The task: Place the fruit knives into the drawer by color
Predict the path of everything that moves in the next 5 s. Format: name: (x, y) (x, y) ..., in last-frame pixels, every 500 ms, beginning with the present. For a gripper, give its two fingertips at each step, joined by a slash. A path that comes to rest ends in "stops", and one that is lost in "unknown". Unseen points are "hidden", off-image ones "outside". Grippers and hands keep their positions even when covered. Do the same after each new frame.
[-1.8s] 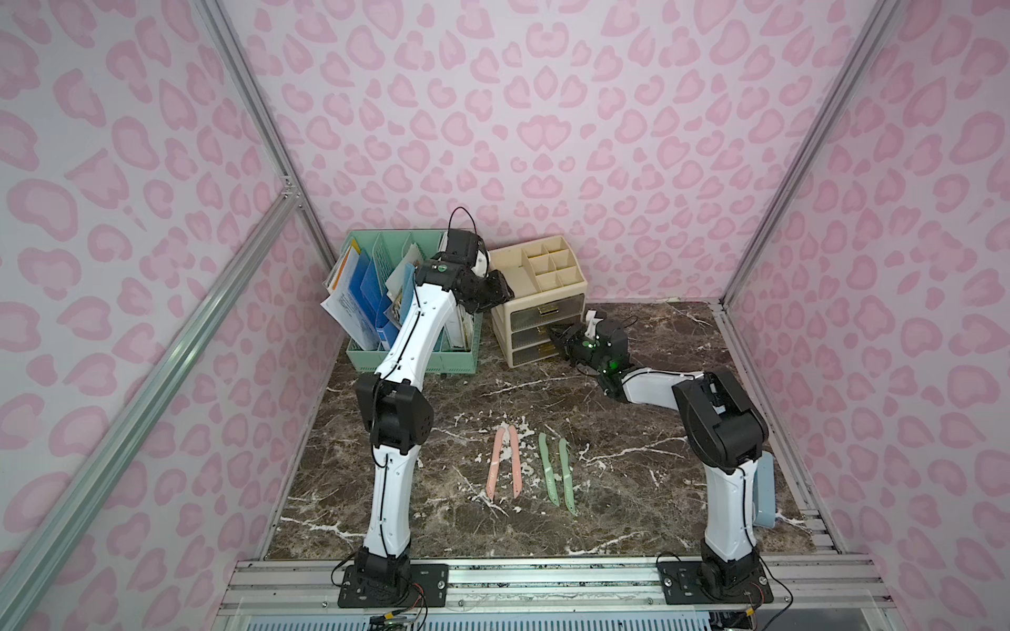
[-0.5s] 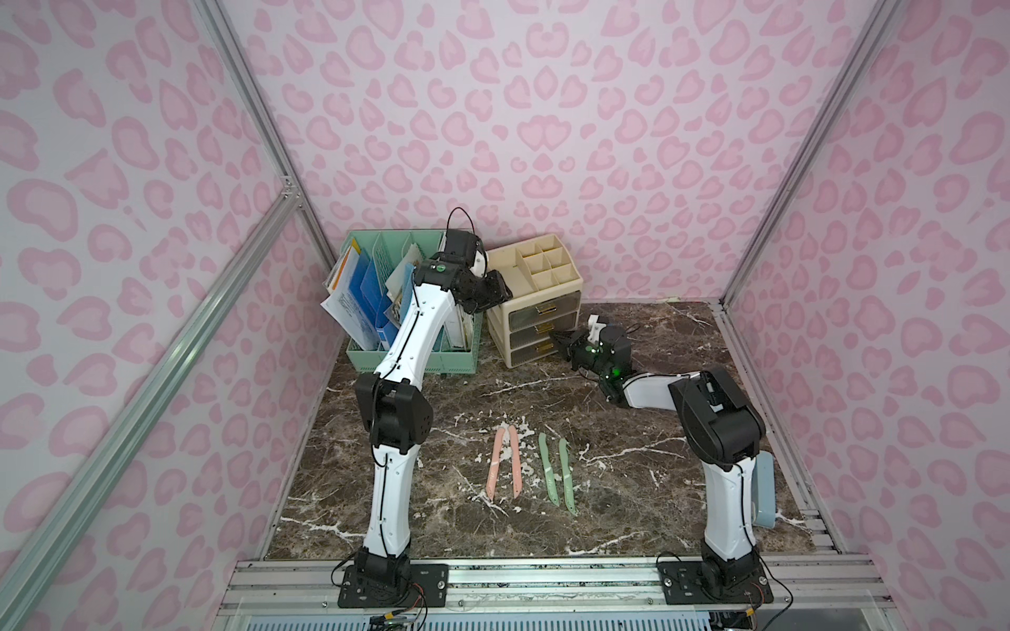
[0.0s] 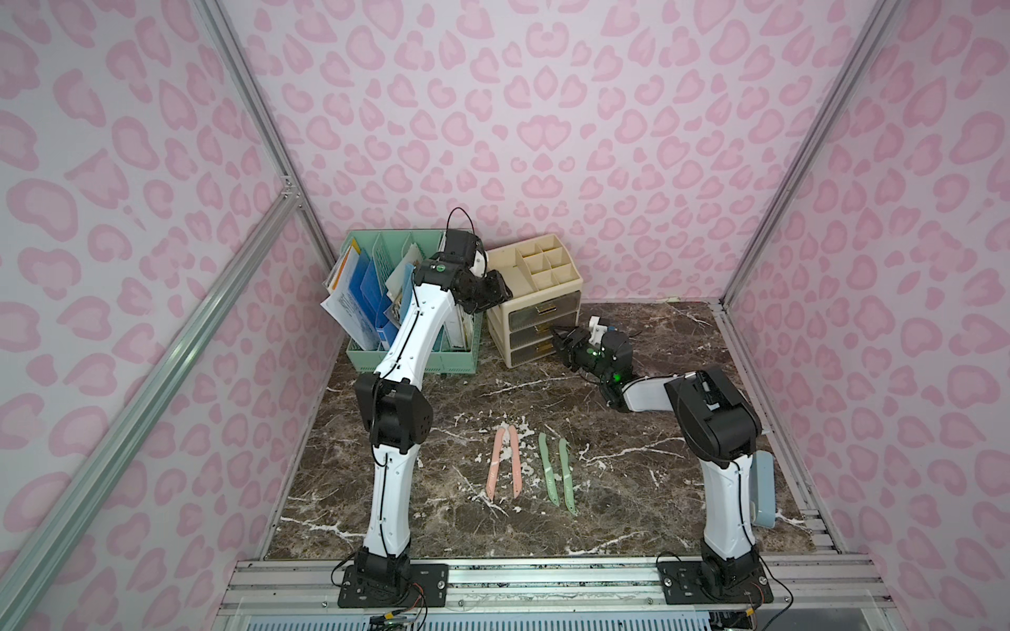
translucent gray drawer with gold handle: (537, 345) (537, 345) (535, 344) (535, 344) (541, 346) (544, 348) (545, 350) (547, 351) (548, 354) (550, 363) (552, 366)
robot's right gripper: (551, 327)/(552, 338) (548, 323)/(548, 333) (547, 320)/(546, 328) (546, 323)/(546, 326) (550, 330)/(550, 333) (551, 334)/(551, 337) (553, 339)/(553, 342) (556, 346)/(555, 349) (561, 359)/(560, 362) (562, 371)/(562, 375) (562, 364)/(561, 377)

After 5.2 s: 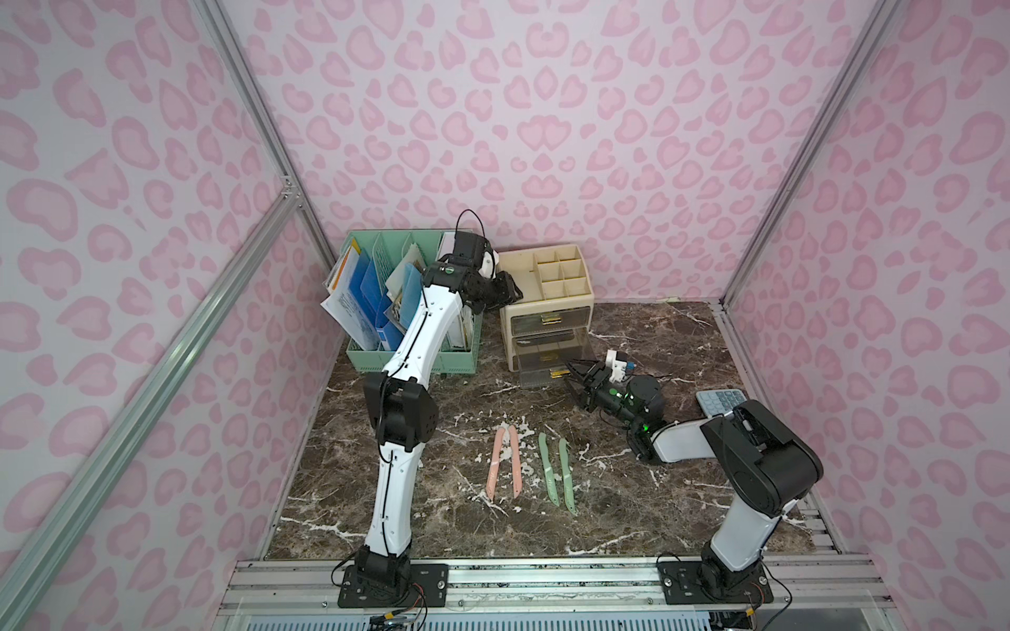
robot's left gripper: (510, 300)/(524, 293) (508, 300)/(523, 294) (505, 300)/(522, 294) (494, 300)/(525, 287) (486, 293)/(521, 281) (478, 338)/(517, 330) (477, 390)/(514, 381) (473, 400)/(511, 391) (473, 403)/(511, 394) (477, 397)/(514, 389) (483, 384)/(519, 376)
robot's right gripper: (565, 360)/(563, 376) (564, 367)/(564, 385) (563, 367)/(562, 385) (572, 380)/(577, 398) (575, 405)/(592, 419) (568, 434)/(592, 439) (557, 452)/(580, 450) (555, 458)/(574, 453) (556, 451)/(566, 449) (564, 445)/(570, 444) (565, 438)/(572, 437)

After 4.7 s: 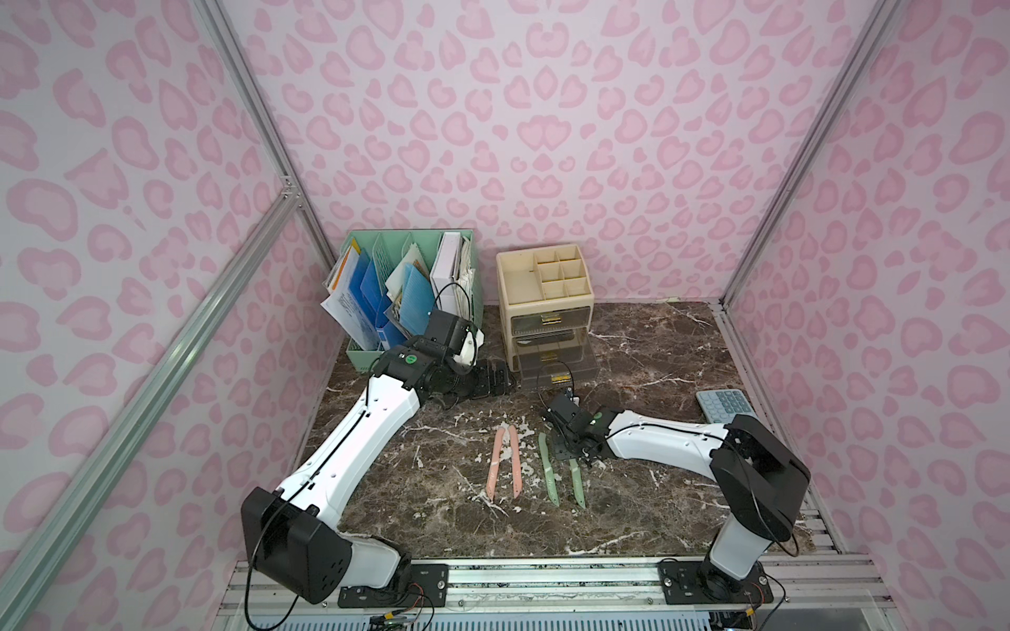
green fruit knife: (576, 475) (576, 472) (576, 462) (575, 438) (569, 403) (561, 370) (553, 352) (548, 349) (550, 355) (560, 362) (565, 363)
robot's left gripper: (479, 393)/(516, 384) (484, 384)/(520, 376) (488, 370)/(524, 362) (490, 352)/(527, 344) (494, 331)/(530, 321) (496, 318)/(530, 307) (499, 312)/(532, 301) (498, 308)/(531, 296) (498, 307)/(530, 295) (497, 307)/(529, 295) (490, 318)/(523, 306)
robot's right gripper: (565, 443)/(571, 442) (566, 439)/(573, 438) (568, 424)/(574, 424) (571, 400)/(578, 401) (574, 368)/(580, 371) (575, 341)/(579, 346) (569, 332)/(571, 338) (569, 329)/(572, 336) (575, 333)/(577, 339) (572, 327)/(577, 337) (560, 326)/(574, 346)

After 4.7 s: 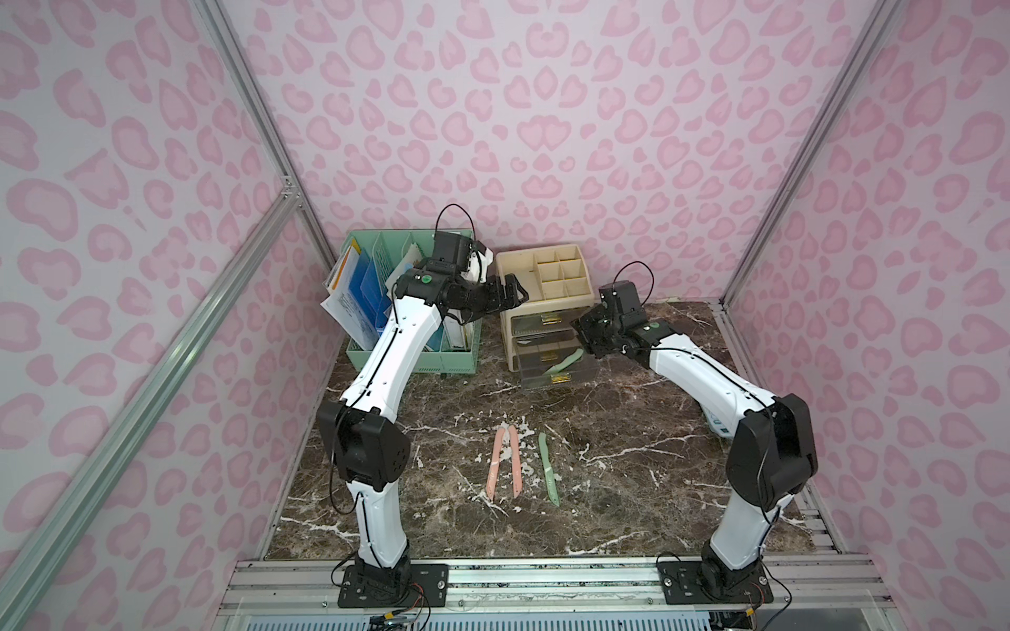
green fruit knife: (548, 469) (548, 469) (548, 469) (548, 469) (548, 469) (548, 469) (551, 470) (555, 472) (559, 472) (562, 462) (562, 440)
robot's left gripper: (496, 307)/(528, 294) (489, 332)/(523, 321) (489, 366)/(524, 357) (488, 399)/(522, 390) (488, 421)/(520, 413) (484, 435)/(516, 428) (482, 437)/(514, 430) (483, 434)/(515, 427) (486, 423)/(519, 416) (487, 408)/(519, 402) (489, 384)/(521, 377)
robot's right gripper: (571, 322)/(577, 335) (551, 333)/(570, 353) (537, 382)/(565, 389) (542, 428)/(571, 426) (536, 446)/(562, 441) (536, 454)/(556, 449) (542, 451)/(552, 448) (544, 451)/(552, 449) (549, 447)/(557, 446) (553, 432)/(561, 431) (559, 402)/(567, 403)

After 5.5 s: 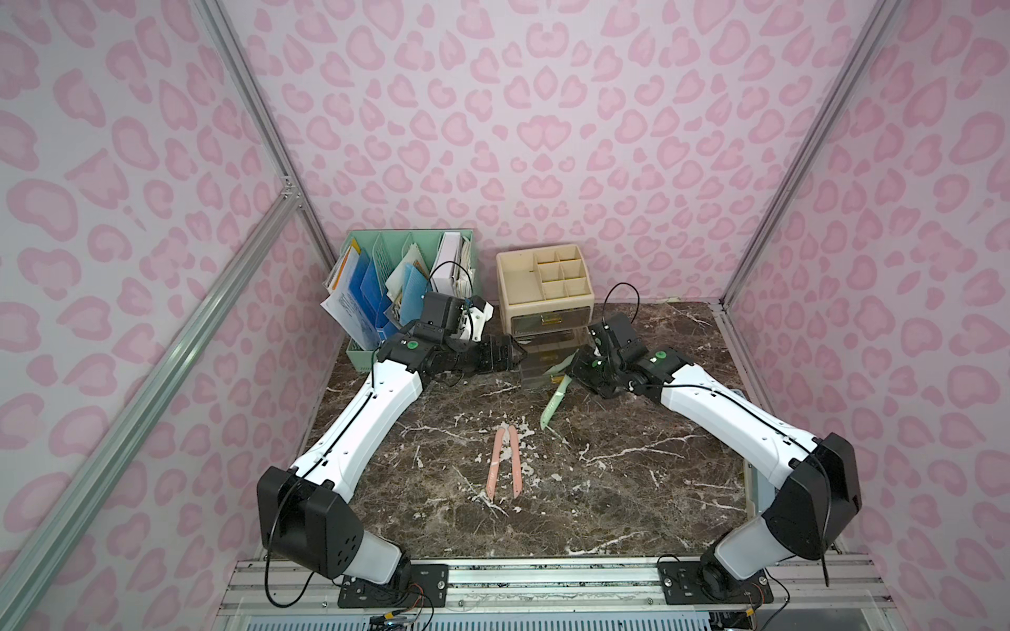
green fruit knife: (557, 401) (541, 426) (541, 426) (541, 426) hidden hidden hidden hidden (470, 412) stops
robot's left gripper: (496, 363)/(527, 356) (501, 345)/(533, 339) (494, 365)/(525, 359) (487, 385)/(518, 379) (484, 392)/(515, 387) (481, 396)/(512, 391) (479, 401)/(511, 396) (479, 404)/(511, 399) (480, 402)/(512, 397) (480, 401)/(512, 395) (469, 399)/(501, 393)
robot's right gripper: (566, 370)/(573, 376) (561, 350)/(566, 357) (549, 380)/(558, 386) (537, 422)/(555, 430) (530, 440)/(547, 442) (529, 437)/(546, 439) (536, 441)/(547, 442) (543, 439)/(544, 439) (537, 442)/(542, 442) (539, 450)/(550, 450) (536, 453)/(553, 454)

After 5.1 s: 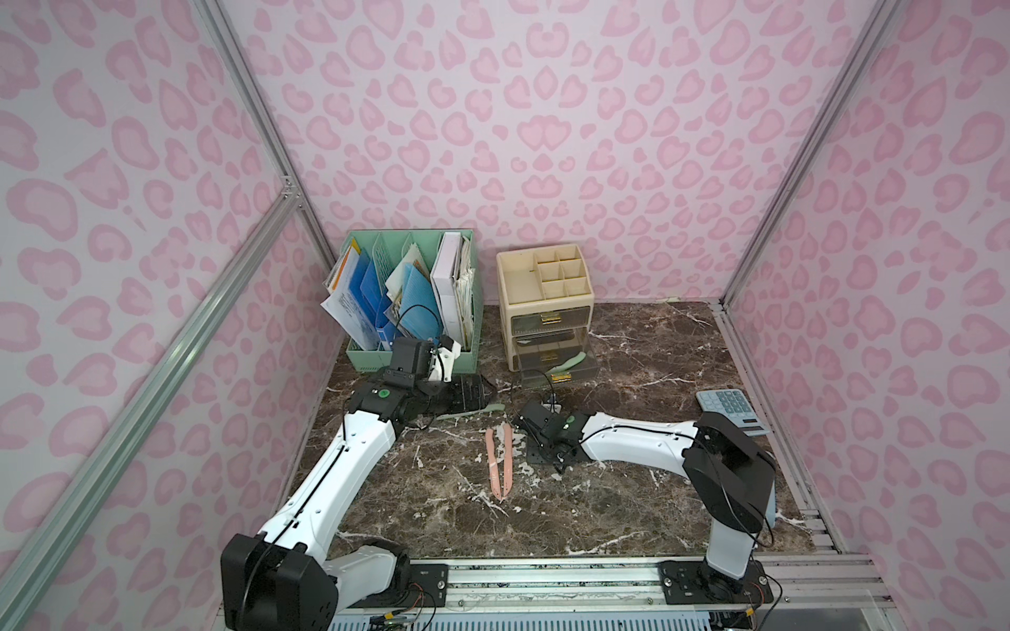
robot's left gripper: (463, 399)/(496, 392) (447, 404)/(481, 395) (442, 409)/(476, 401) (442, 410)/(476, 401) (441, 411)/(476, 403) (438, 413)/(473, 404) (438, 407)/(471, 394) (454, 417)/(482, 391) (468, 432)/(484, 404) (482, 409)/(491, 384) (482, 422)/(488, 401)
robot's right gripper: (532, 451)/(551, 452) (512, 441)/(535, 442) (495, 439)/(525, 438) (493, 443)/(526, 440) (500, 444)/(520, 442) (501, 445)/(520, 442) (510, 437)/(531, 434) (504, 420)/(536, 416) (506, 415)/(538, 411) (515, 400)/(547, 396) (519, 393)/(553, 388)

